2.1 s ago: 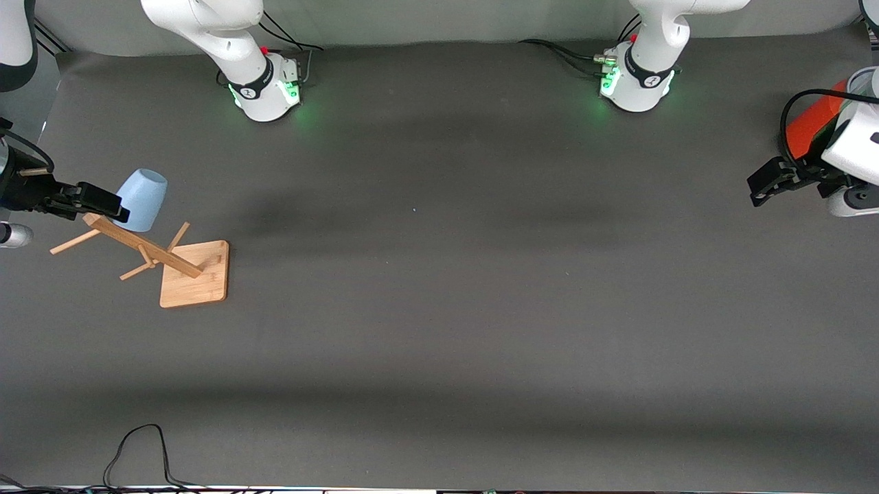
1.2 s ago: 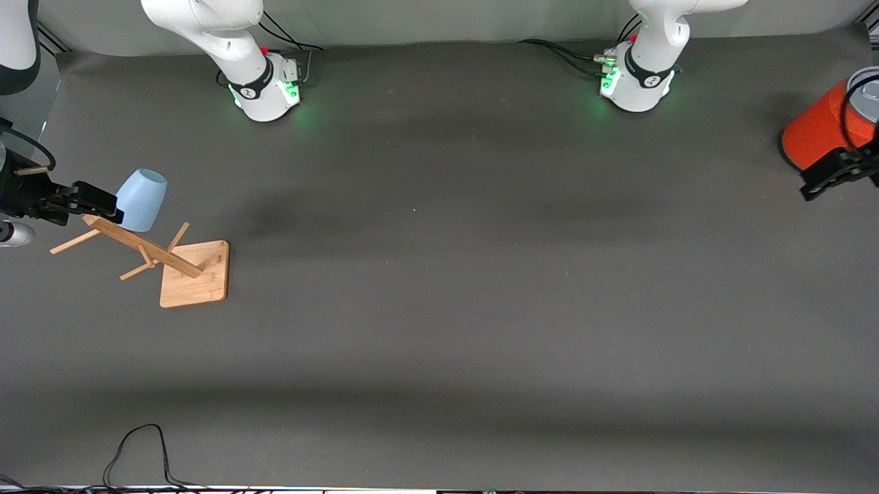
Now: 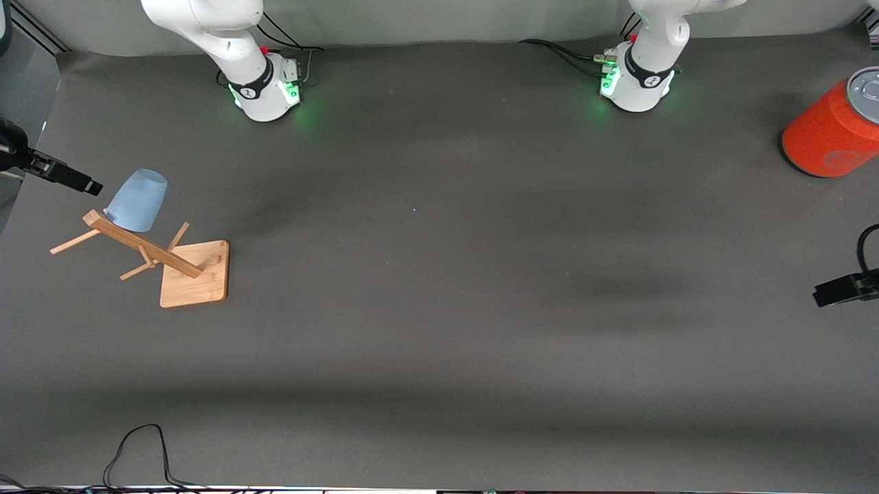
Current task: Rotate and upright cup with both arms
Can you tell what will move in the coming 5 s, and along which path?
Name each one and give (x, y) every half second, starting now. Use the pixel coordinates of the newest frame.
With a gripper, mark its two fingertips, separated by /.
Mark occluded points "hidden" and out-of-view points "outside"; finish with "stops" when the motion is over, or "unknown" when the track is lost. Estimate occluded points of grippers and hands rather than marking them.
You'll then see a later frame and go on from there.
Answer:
light blue cup: (140, 199) (140, 199) (140, 199) (140, 199) (139, 198) (187, 178) (244, 154) (331, 155) (448, 196) (482, 217) (483, 227)
robot's left gripper: (818, 300)/outside (790, 318)/(850, 310) (784, 320)/(844, 313) (779, 320)/(840, 313) (776, 320)/(836, 314) (774, 335)/(833, 329) (784, 355)/(842, 348) (782, 355)/(840, 347) (767, 335)/(824, 328) (759, 327)/(815, 321) (760, 326)/(817, 320)
robot's right gripper: (60, 173)/(98, 190) (93, 185)/(124, 209) (119, 193)/(148, 215) (126, 196)/(150, 214) (126, 195)/(150, 213) (126, 161)/(150, 182) (188, 125)/(211, 149) (328, 146)/(347, 176) (438, 183)/(451, 215) (474, 203)/(483, 232) (476, 216)/(483, 244)

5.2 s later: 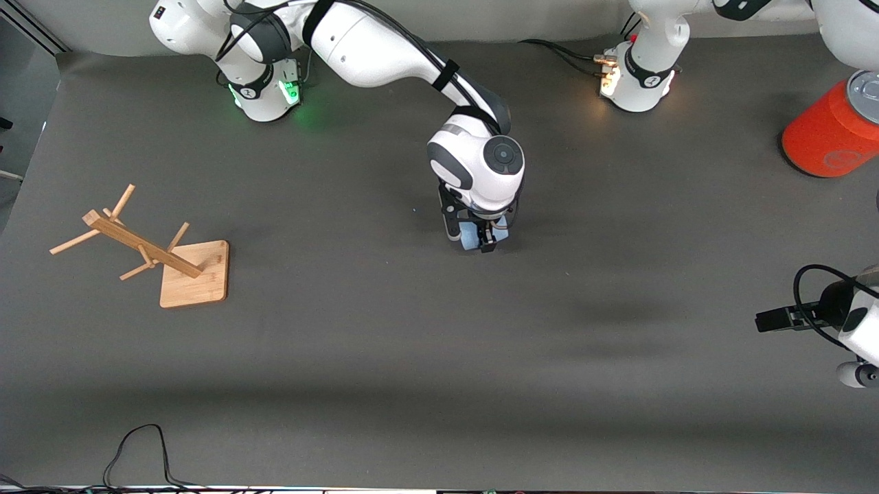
robot's left gripper: (760, 325)/(816, 320) (761, 325)/(817, 319) (761, 325)/(817, 319) (761, 325)/(817, 319) (761, 325)/(817, 319) (760, 324)/(816, 319) (759, 320)/(815, 314) (759, 319)/(815, 314) (757, 319)/(812, 314) (687, 320)/(739, 309) (584, 322)/(631, 304)
robot's right gripper: (474, 219)/(481, 246) (475, 217)/(483, 249) (477, 219)/(484, 252) (474, 193)/(481, 229) (399, 172)/(416, 215) (264, 176)/(298, 215) (139, 193)/(180, 217) (77, 209)/(122, 216) (75, 229)/(123, 231) (64, 225)/(113, 226) (68, 226)/(118, 226)

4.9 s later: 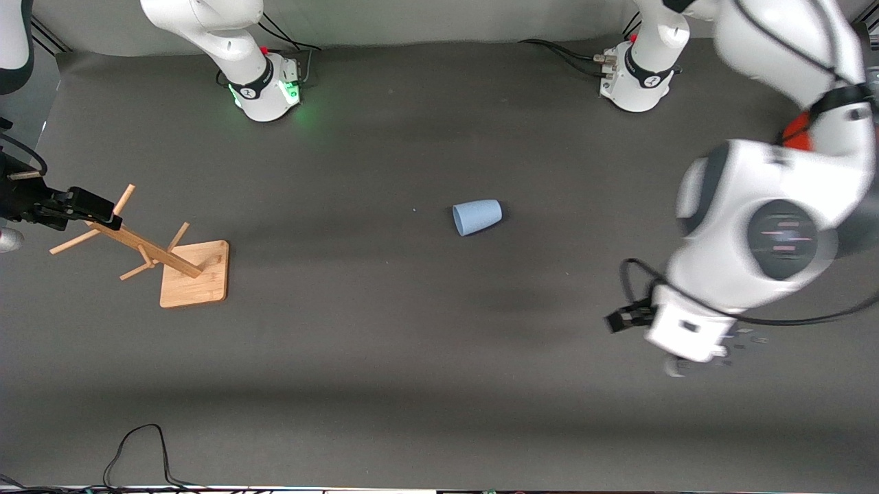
light blue cup: (477, 217) (477, 217) hidden (477, 217) (477, 217) (477, 217) (479, 217) (479, 225) (496, 227) (513, 223) (501, 257)
robot's left gripper: (616, 324)/(665, 307) (535, 305)/(581, 288) (482, 257)/(522, 246) (436, 233)/(471, 235) (442, 223)/(470, 235) (454, 219)/(475, 232) (474, 227)/(477, 230) (480, 231)/(482, 232) (498, 245)/(502, 244) (536, 215)/(541, 214) (513, 261)/(516, 261)

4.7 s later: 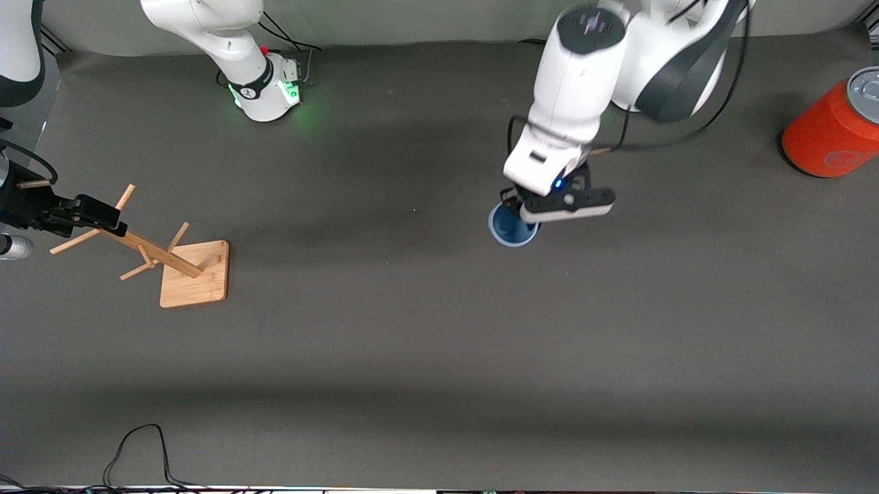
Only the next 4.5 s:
light blue cup: (514, 224) (495, 271) (484, 280) (479, 279) (475, 276) (470, 271) stops
robot's left gripper: (529, 226)/(534, 225) (508, 272)/(511, 272) (497, 282)/(500, 281) (489, 276)/(492, 275) (485, 275)/(488, 274) (481, 278)/(495, 272) (472, 285)/(508, 268) (530, 297)/(572, 275) (664, 280)/(714, 261) (720, 254)/(772, 242)

